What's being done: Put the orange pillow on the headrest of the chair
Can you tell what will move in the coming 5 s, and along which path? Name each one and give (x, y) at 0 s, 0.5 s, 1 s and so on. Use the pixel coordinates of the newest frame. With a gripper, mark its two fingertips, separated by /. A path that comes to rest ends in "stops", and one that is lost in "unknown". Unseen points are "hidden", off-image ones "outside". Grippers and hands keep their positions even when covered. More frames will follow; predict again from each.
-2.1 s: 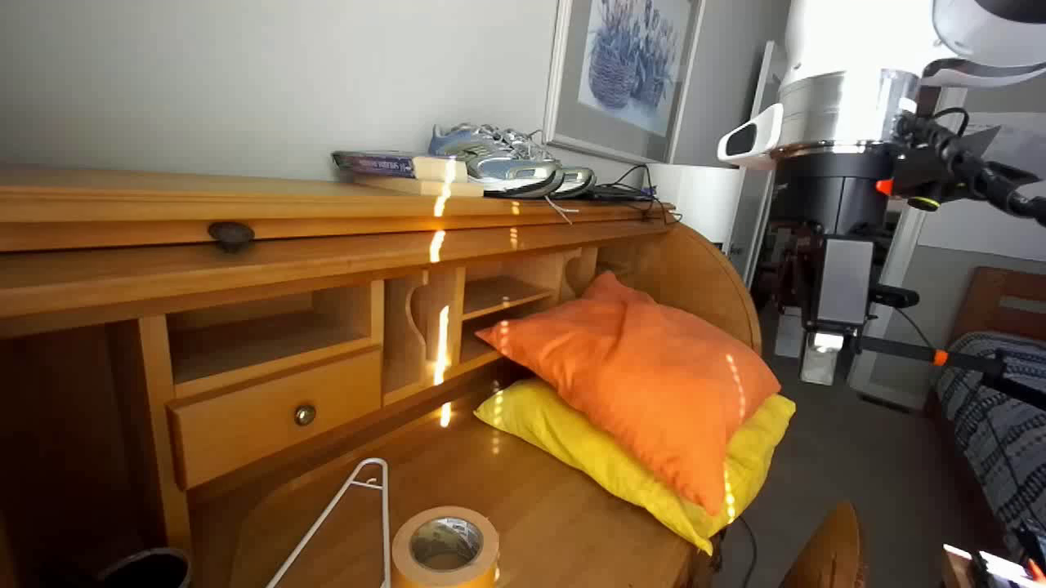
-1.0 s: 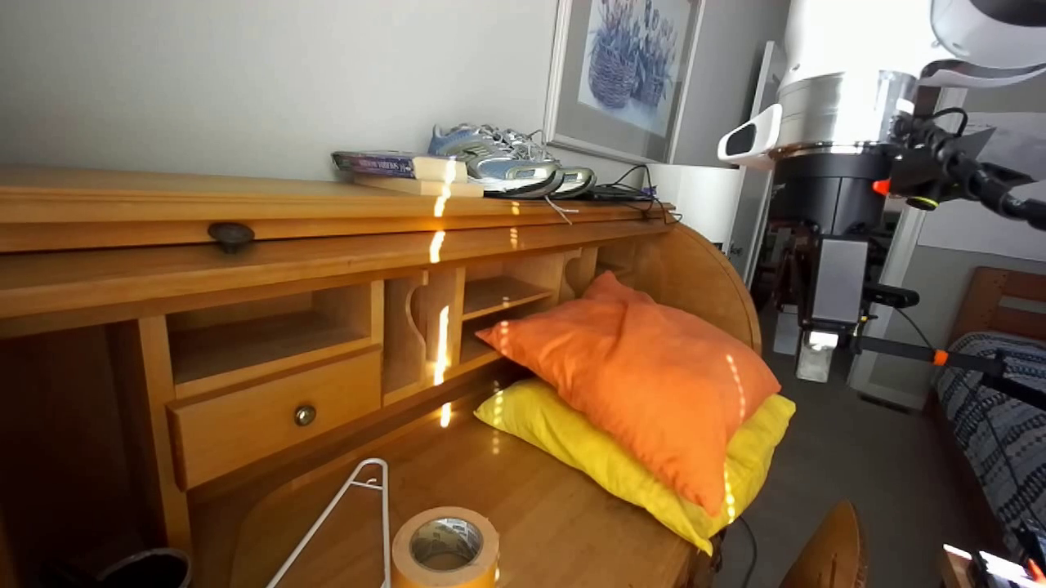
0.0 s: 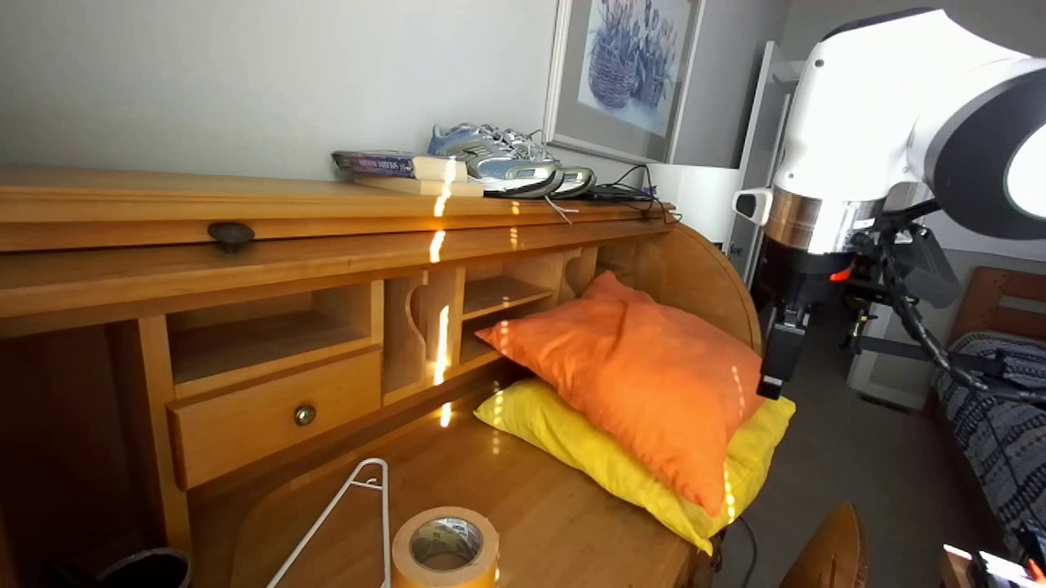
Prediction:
orange pillow: (639, 377) (639, 377) (639, 377) (639, 377) (639, 377) (639, 377) (639, 377) (639, 377) (636, 376) (637, 372) (638, 354)
gripper: (774, 349)/(766, 392) (775, 357)/(767, 402) (762, 399)/(751, 446) (740, 436)/(725, 492) (746, 447)/(724, 503) (736, 449)/(713, 505) (715, 474)/(693, 533) (697, 468)/(674, 527) (689, 486)/(678, 513) (686, 480)/(684, 485) (703, 402)/(701, 406)

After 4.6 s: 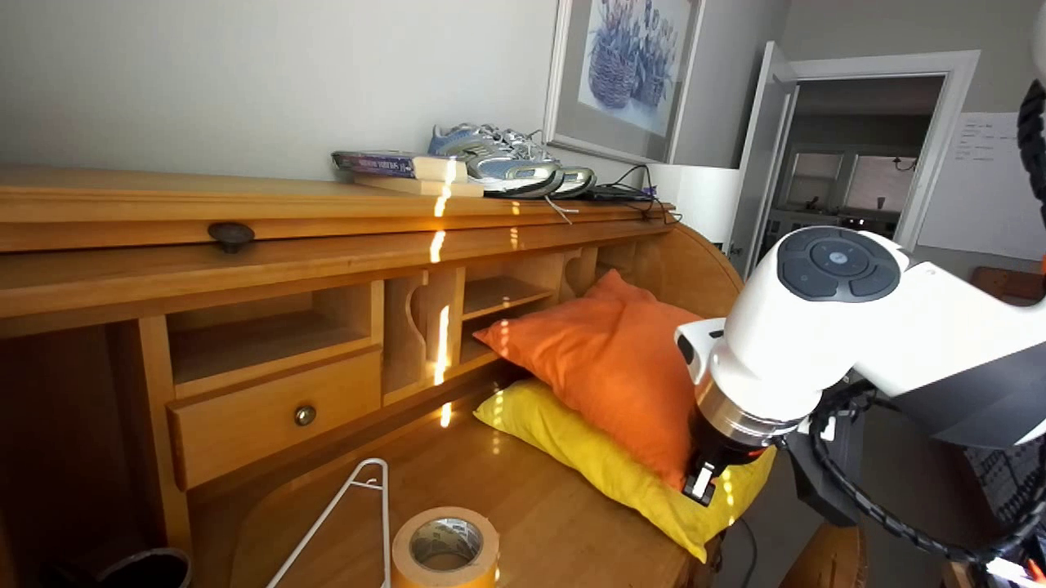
orange pillow: (637, 371) (638, 350) (639, 329) (635, 312) (624, 301) (619, 304) (641, 311) (661, 337) (717, 371) (774, 405) (813, 426)
yellow pillow: (642, 439) (646, 446) (650, 453) (652, 459) (654, 466) (654, 467) (654, 467) (653, 467) (648, 464) (642, 461) (639, 460)
gripper: (690, 476)/(688, 481) (703, 374)/(702, 379) (696, 271)/(694, 276) (692, 211)/(689, 216) (695, 155)/(692, 159) (695, 109)/(692, 115) (737, 86)/(733, 91) (775, 85)/(771, 90) (798, 90)/(794, 95) (867, 115)/(862, 120) (927, 173)/(922, 178)

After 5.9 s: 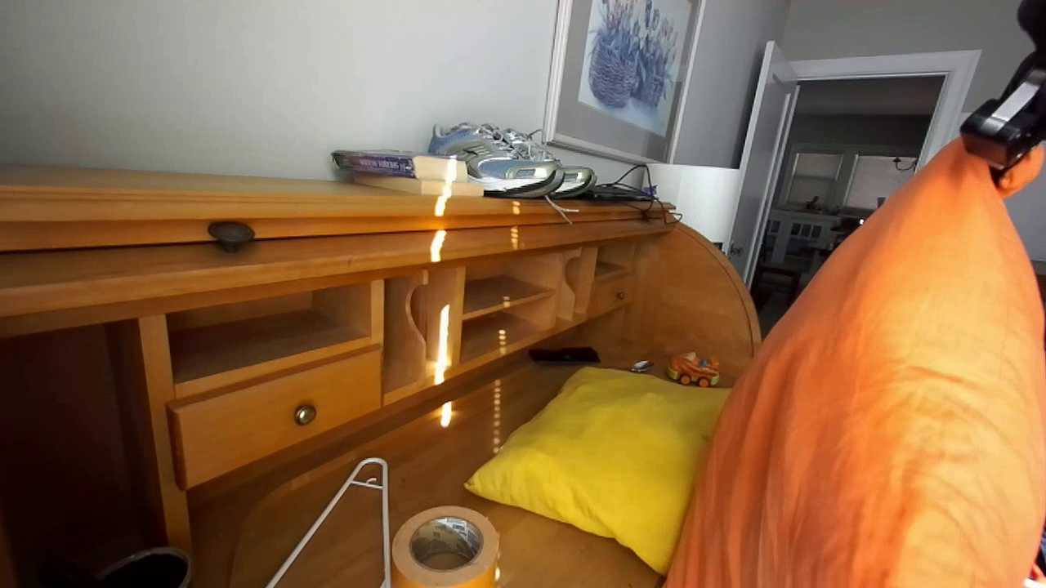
orange pillow: (866, 452) (842, 456) (823, 470) (813, 483) (805, 493) (799, 501) (796, 506) (787, 494) (781, 483) (786, 483) (790, 485)
gripper: (988, 170)/(981, 174) (940, 223)/(934, 226) (911, 262)/(905, 265) (870, 301)/(865, 303) (844, 319)/(839, 321) (833, 336)/(829, 338) (824, 350)/(820, 352) (811, 323)/(783, 335) (813, 282)/(757, 307) (793, 265)/(737, 286) (750, 314)/(714, 326)

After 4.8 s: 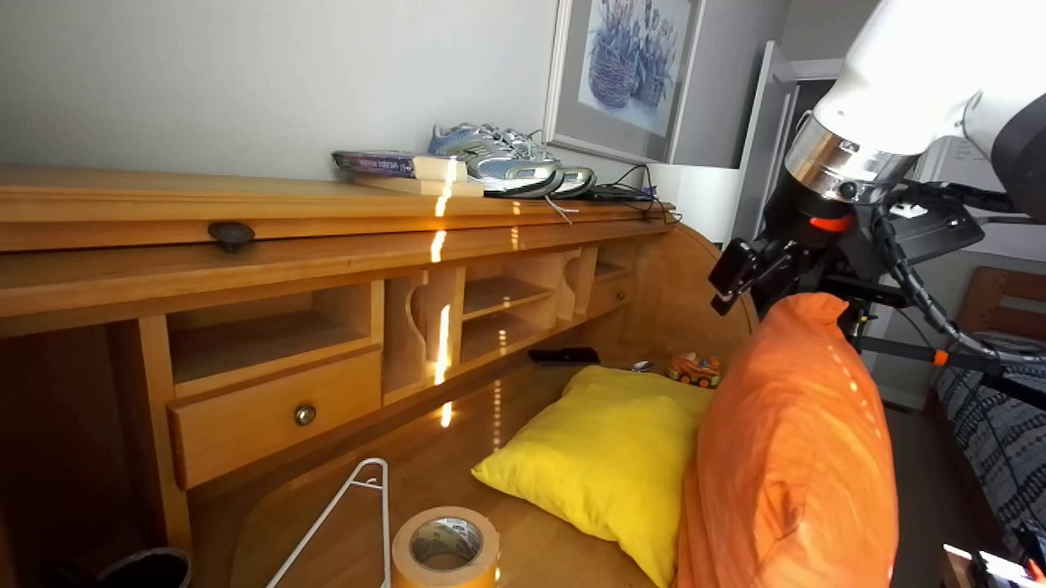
orange pillow: (789, 483) (791, 487) (792, 490) (793, 489) (792, 492) (790, 506) (788, 519) (786, 530) (781, 535) (774, 529) (774, 518)
gripper: (768, 291)/(718, 308) (738, 344)/(720, 350) (762, 353)/(762, 353) (841, 359)/(841, 360) (804, 345)/(803, 345) (800, 381)/(799, 381) (787, 404)/(787, 404) (766, 437)/(766, 438) (757, 464)/(757, 464) (740, 445)/(740, 445) (726, 407)/(726, 407)

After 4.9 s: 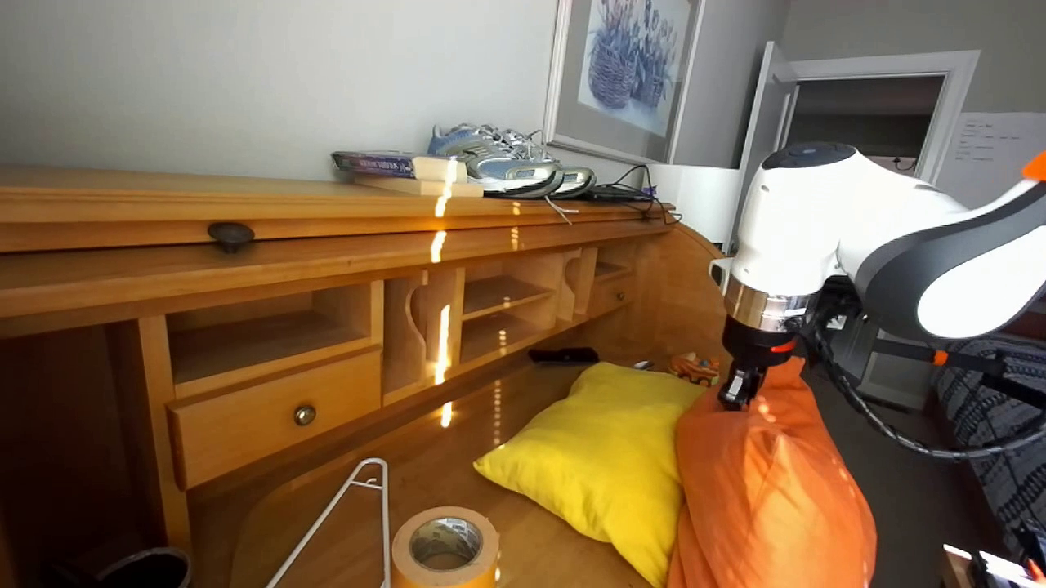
orange pillow: (771, 518) (782, 518) (783, 518) (783, 518) (783, 518) (783, 518) (786, 528) (789, 545) (788, 559) stops
gripper: (734, 418)/(734, 419) (708, 388)/(707, 388) (704, 378)/(704, 378) (762, 363)/(762, 364) (768, 369)/(768, 369) (774, 434)/(774, 434) (783, 501)/(783, 501) (803, 544)/(803, 545) (787, 552)/(787, 553) (786, 559)/(786, 559) (775, 545)/(775, 546)

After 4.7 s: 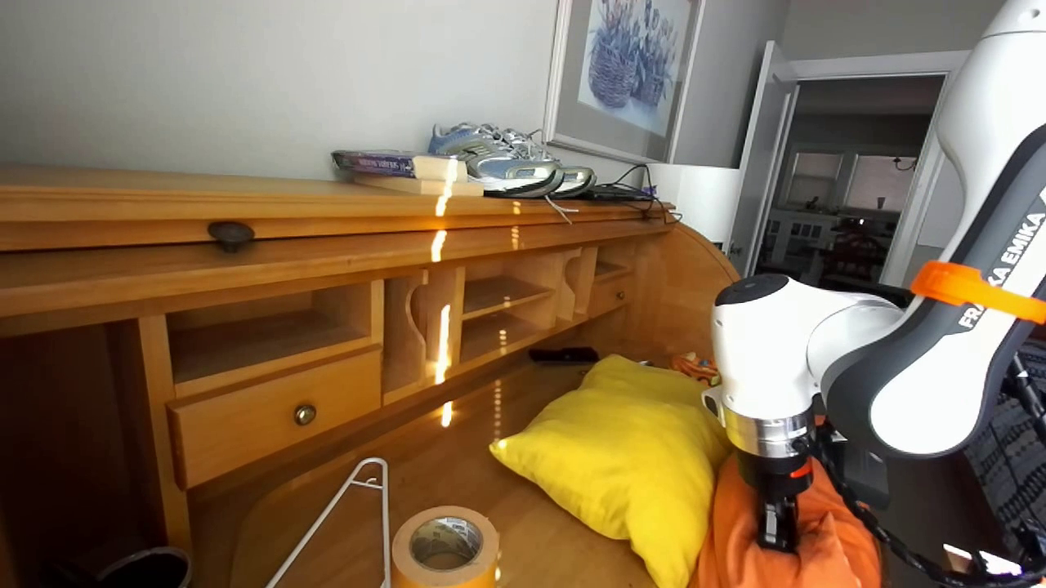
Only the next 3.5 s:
orange pillow: (788, 568) (787, 558) (791, 549) stops
gripper: (785, 558)/(785, 558) (771, 534)/(770, 534) (773, 504)/(773, 505) (822, 478)/(821, 478) (824, 429)/(824, 430) (803, 369)/(798, 374) (782, 324)/(753, 339) (786, 316)/(744, 331)

